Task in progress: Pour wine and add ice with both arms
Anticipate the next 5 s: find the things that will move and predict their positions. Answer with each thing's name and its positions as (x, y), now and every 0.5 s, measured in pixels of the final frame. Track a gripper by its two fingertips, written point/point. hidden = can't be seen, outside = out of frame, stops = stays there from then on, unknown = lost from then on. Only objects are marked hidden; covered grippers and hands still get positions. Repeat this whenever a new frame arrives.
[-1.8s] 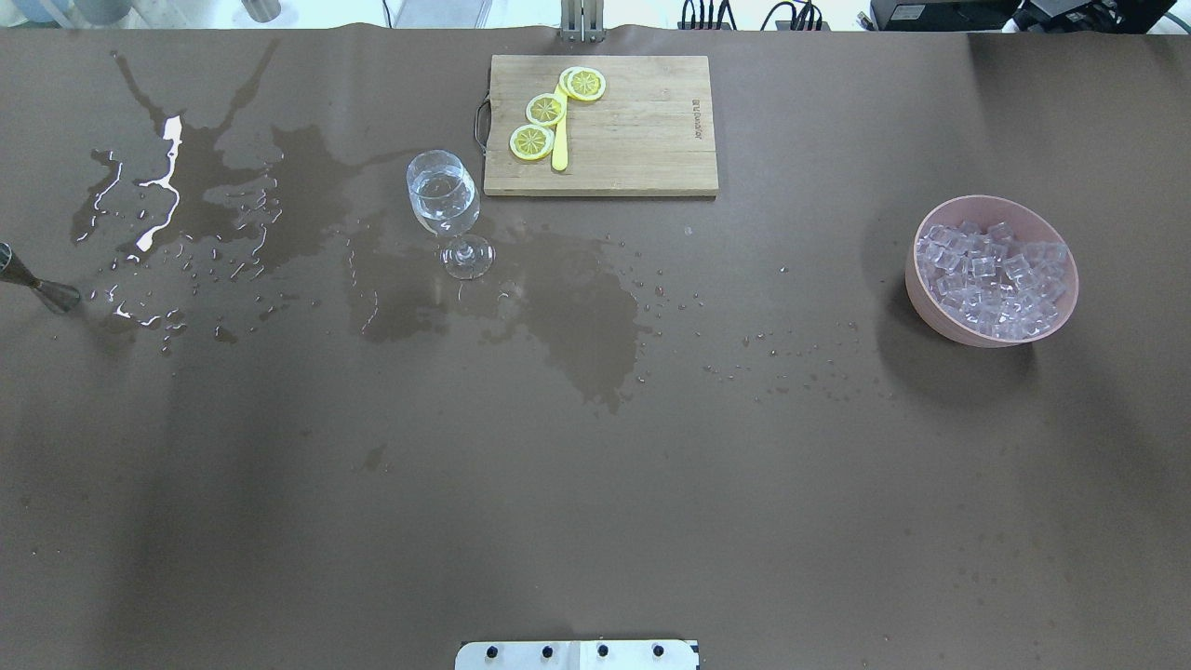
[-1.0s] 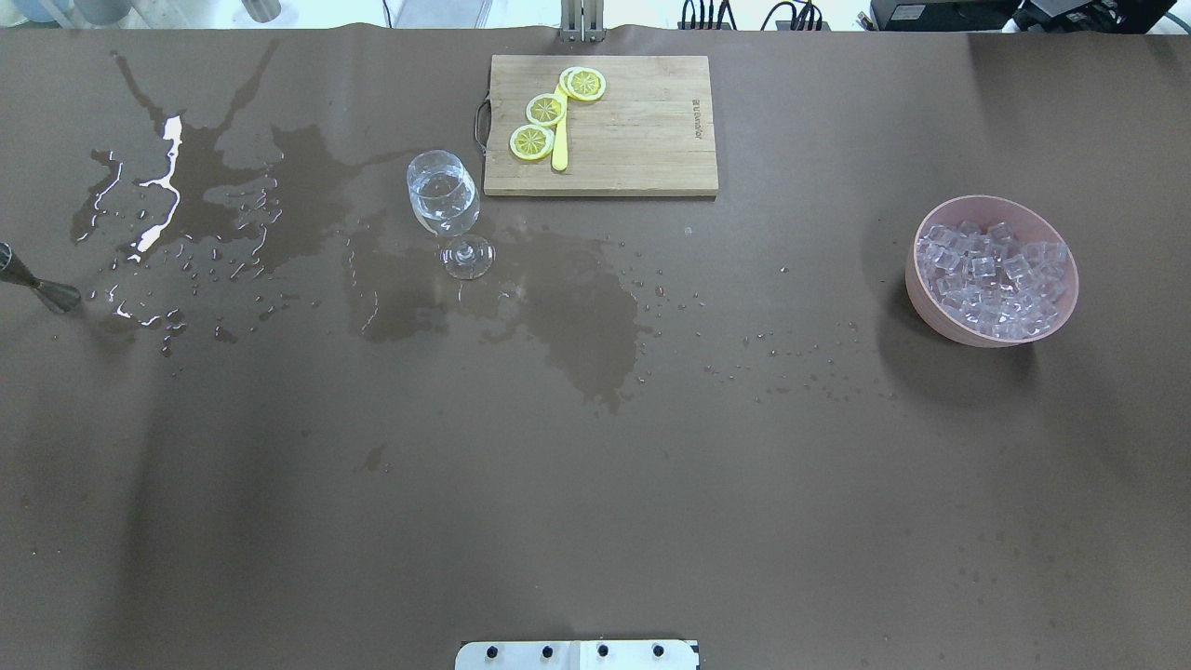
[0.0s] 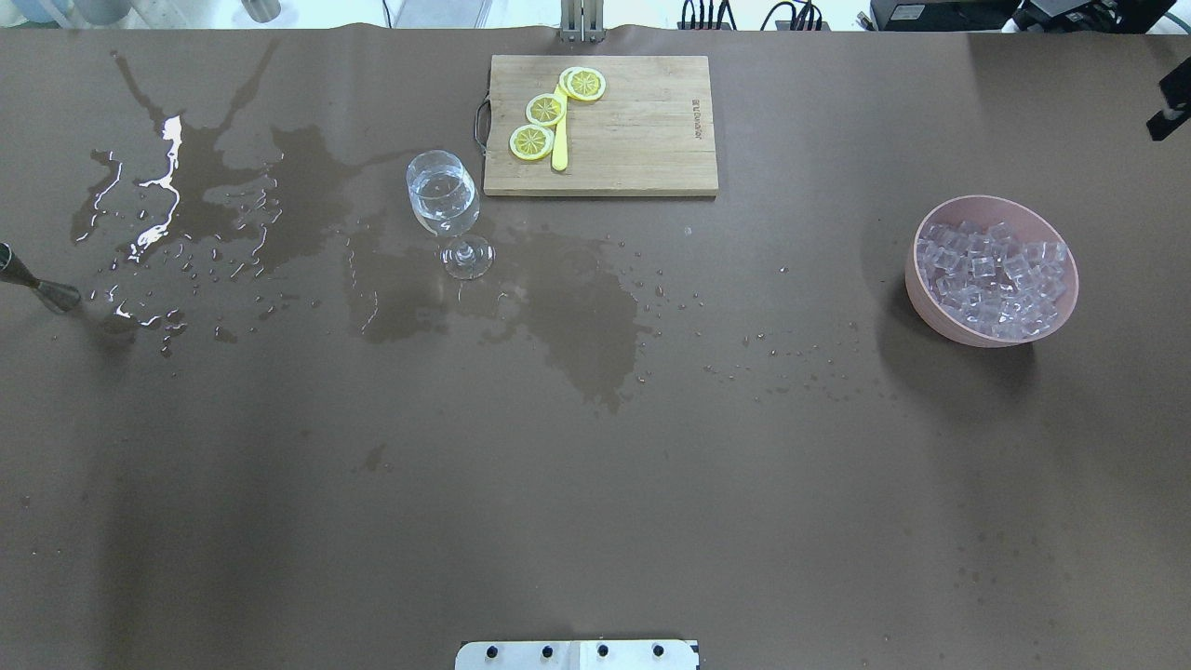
robot's right gripper: (1130, 147)/outside (1025, 195)/(1102, 193) (995, 231)/(1066, 230) (960, 251)/(1018, 252) (963, 264)/(996, 265) (965, 275)/(998, 276) (968, 280)/(997, 281) (970, 280)/(989, 280) (961, 270)/(980, 270) (958, 260)/(977, 260) (965, 257)/(983, 258)

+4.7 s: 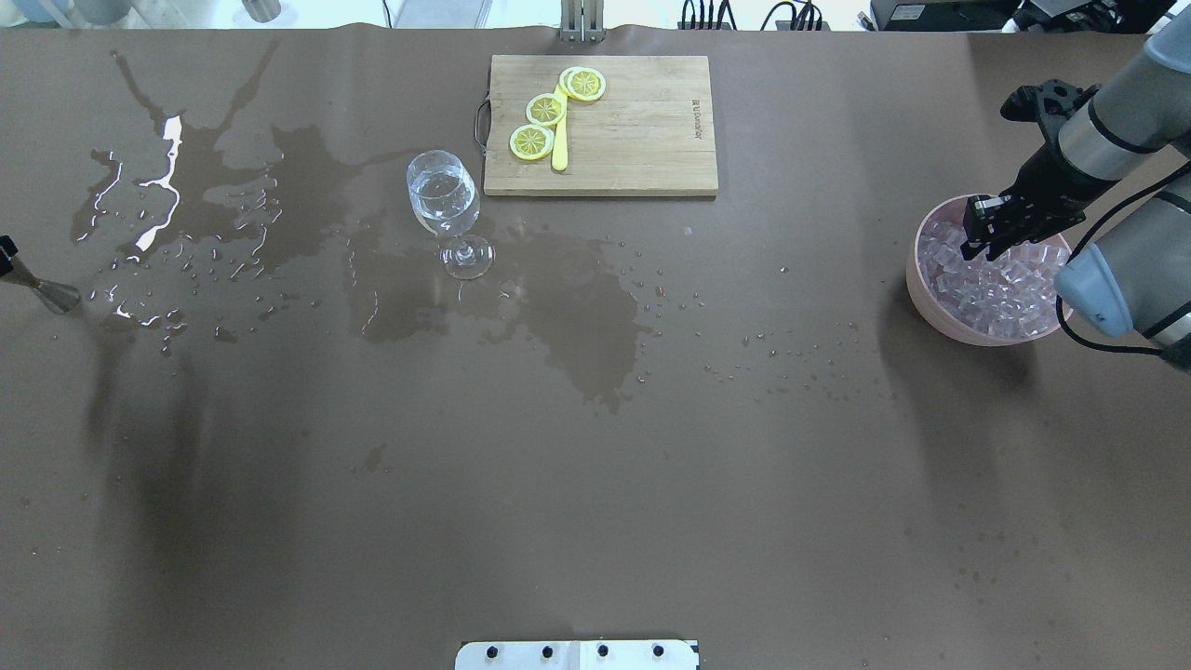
clear ice cube: (979, 255) (985, 248) (989, 239) (997, 219) (993, 196) (978, 178) (963, 159) (955, 146) (925, 140) (892, 134) (886, 133)
robot's left gripper: outside outside outside outside outside/(2, 262) outside/(11, 264) outside/(24, 264) outside/(34, 261) outside/(28, 263) outside/(9, 252) outside/(16, 252)
robot's right gripper: (960, 260)/(979, 260) (965, 255)/(984, 256) (970, 244)/(989, 244) (980, 224)/(999, 224) (974, 202)/(994, 202) (963, 189)/(983, 189) (944, 165)/(965, 164) (937, 152)/(959, 151) (906, 144)/(928, 144) (873, 138)/(895, 139) (870, 136)/(892, 136)

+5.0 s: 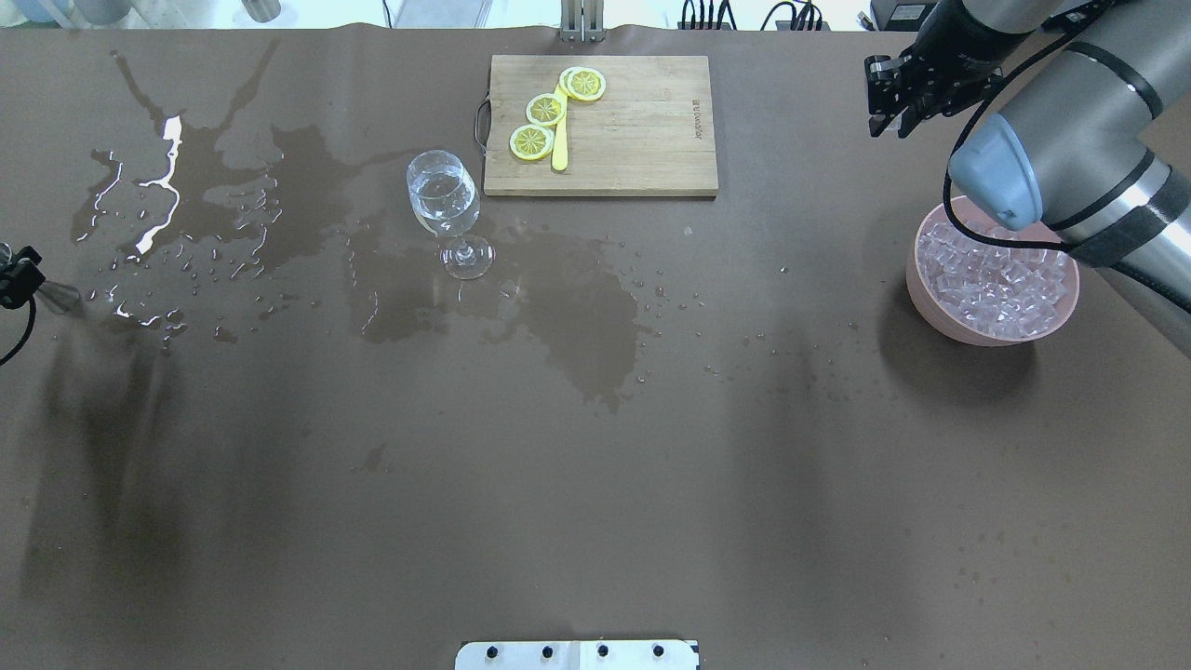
steel jigger: (32, 279) (32, 279) (32, 279) (32, 279) (32, 279) (32, 279) (32, 275) (33, 267) (33, 259) (28, 247) (61, 226)
clear ice cube: (888, 132) (870, 140) (846, 146) (822, 150) (795, 150) (770, 149) (742, 145) (722, 137) (709, 128) (685, 130) (674, 129)
robot's left gripper: outside/(14, 251) outside/(23, 256) outside/(25, 260) outside/(39, 255) outside/(48, 259) (3, 267)/(52, 257) (17, 264)/(48, 258) (28, 261)/(43, 258) (31, 253)/(46, 251) (25, 236)/(41, 234) (14, 213)/(31, 211)
robot's right gripper: (870, 136)/(892, 137) (858, 143)/(881, 144) (825, 152)/(848, 154) (803, 155)/(825, 157) (777, 155)/(800, 157) (749, 153)/(772, 156) (723, 151)/(746, 154) (707, 142)/(730, 146) (693, 134)/(716, 138) (666, 135)/(689, 140) (649, 131)/(672, 136)

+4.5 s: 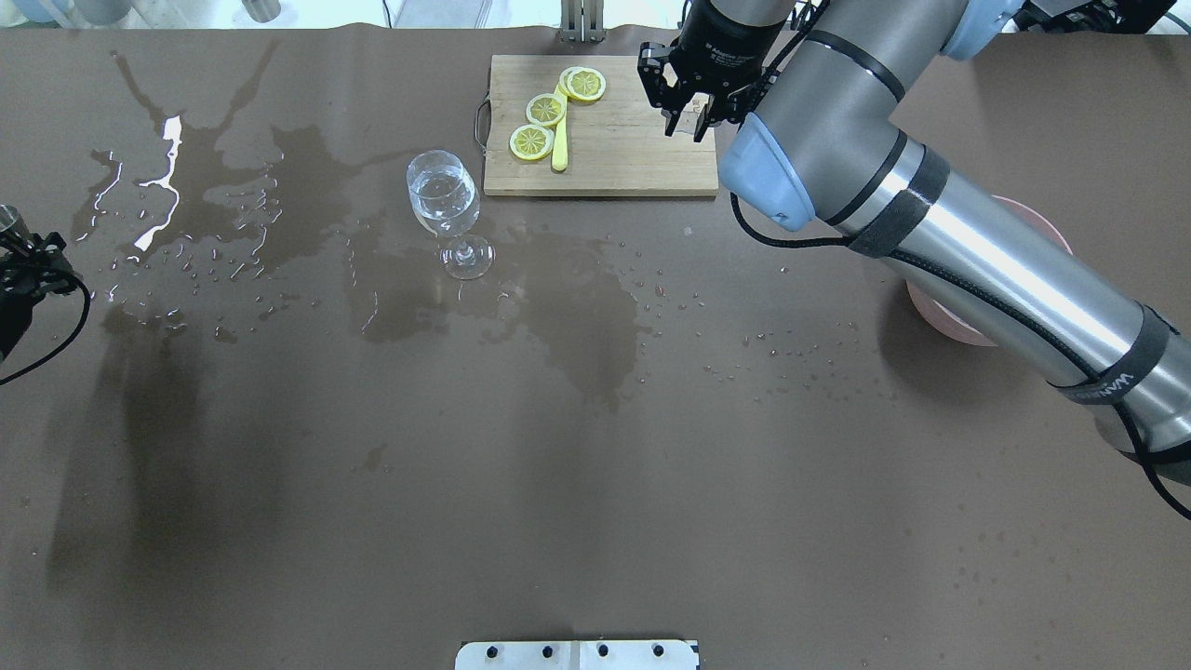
steel jigger: (28, 246) (65, 224) (105, 202) (190, 192) (257, 181) (296, 168) (316, 165) (319, 169) (344, 163) (359, 161) (361, 162)
clear ice cube: (683, 130) (673, 129) (664, 128) (661, 126) (650, 128) (630, 136) (622, 136) (628, 129) (656, 122) (672, 117) (673, 116)
robot's left gripper: (22, 233)/(39, 232) (15, 210)/(33, 208) (94, 195)/(112, 195) (184, 183)/(204, 186) (244, 172)/(264, 177) (291, 156)/(310, 161) (289, 160)/(309, 166) (292, 165)/(311, 171) (316, 160)/(334, 167) (339, 160)/(357, 167) (339, 162)/(356, 169)
robot's right gripper: (664, 134)/(687, 139) (648, 131)/(671, 136) (649, 132)/(672, 136) (646, 131)/(669, 135) (634, 132)/(658, 136) (606, 144)/(630, 149) (587, 147)/(611, 152) (616, 133)/(640, 138) (655, 124)/(679, 127) stops

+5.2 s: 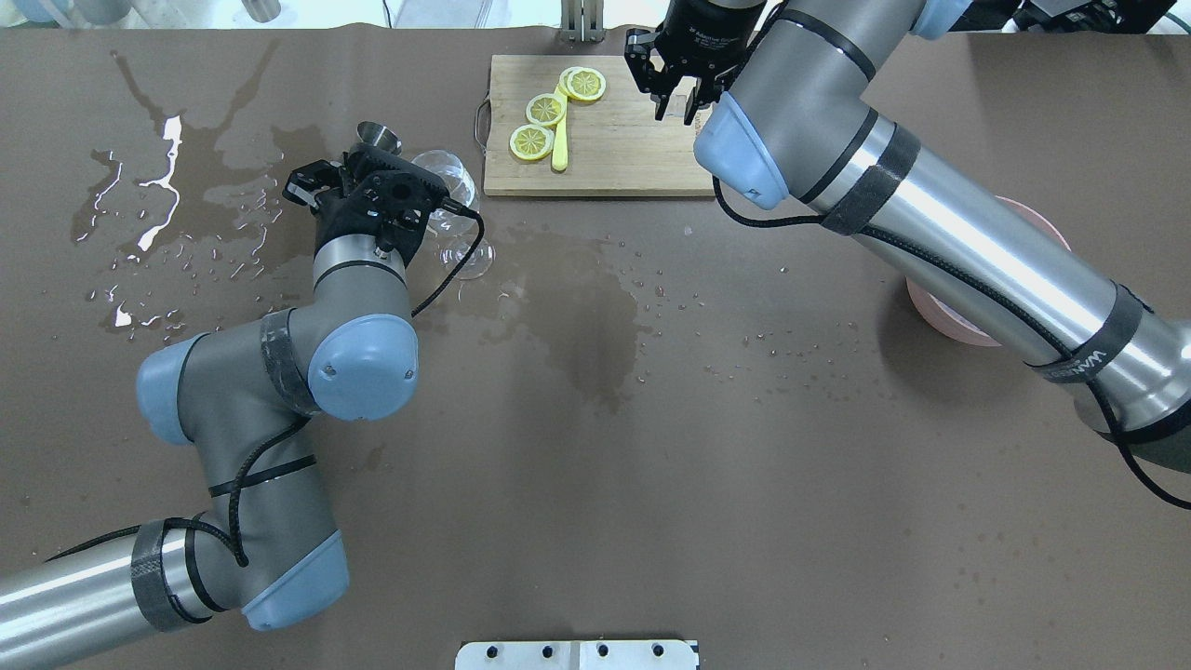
clear ice cube: (674, 115) (676, 112) (677, 110) (679, 108) (679, 105) (679, 103) (679, 100) (679, 98) (679, 96) stops
robot's left gripper: (338, 159)/(355, 167) (332, 153)/(349, 161) (332, 148)/(349, 157) (336, 145)/(352, 155) (336, 146)/(351, 156) (335, 144)/(350, 155) (334, 139)/(348, 151) (335, 136)/(348, 149) (340, 133)/(353, 146) (337, 127)/(348, 141) (332, 123)/(343, 137)
robot's right gripper: (658, 119)/(682, 123) (661, 115)/(685, 119) (663, 114)/(686, 118) (663, 113)/(687, 116) (663, 110)/(686, 114) (663, 107)/(686, 111) (663, 105)/(686, 109) (662, 105)/(685, 109) (663, 102)/(687, 107) stops

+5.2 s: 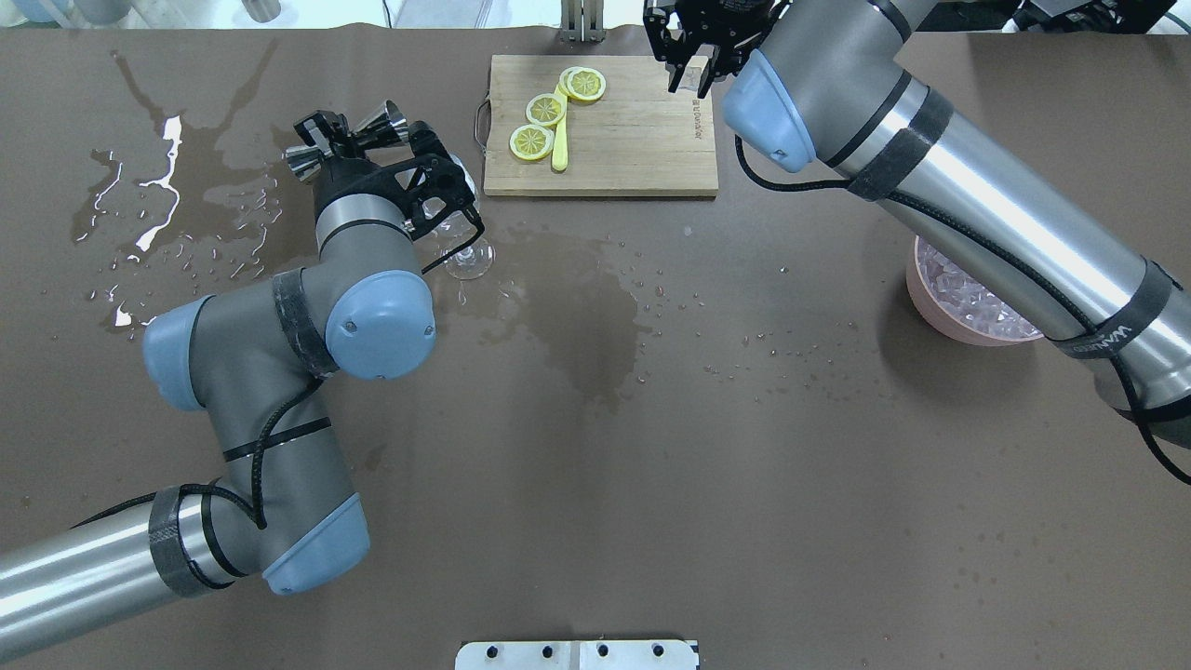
steel jigger: (346, 141) (350, 141) (351, 135) (352, 127) (353, 120) (294, 88) (226, 53) hidden hidden hidden hidden
clear ice cube: (687, 86) (692, 81) (696, 77) (700, 74) (705, 71) (700, 80) (694, 91) (620, 108) (540, 126) (465, 148) (428, 168)
robot's left gripper: (330, 121)/(341, 135) (330, 120)/(340, 135) (336, 111)/(346, 127) (334, 105)/(344, 120) (339, 93)/(350, 108) (318, 72)/(333, 86) (227, 52)/(246, 65) (122, 69)/(142, 79) (4, 99)/(24, 106) outside outside
robot's right gripper: (671, 92)/(695, 97) (676, 88)/(700, 93) (683, 86)/(706, 91) (687, 81)/(711, 86) (690, 78)/(714, 83) (696, 82)/(719, 87) (680, 97)/(703, 102) (604, 121)/(628, 125) (519, 138)/(543, 142) (450, 158)/(475, 161) (410, 176)/(435, 179)

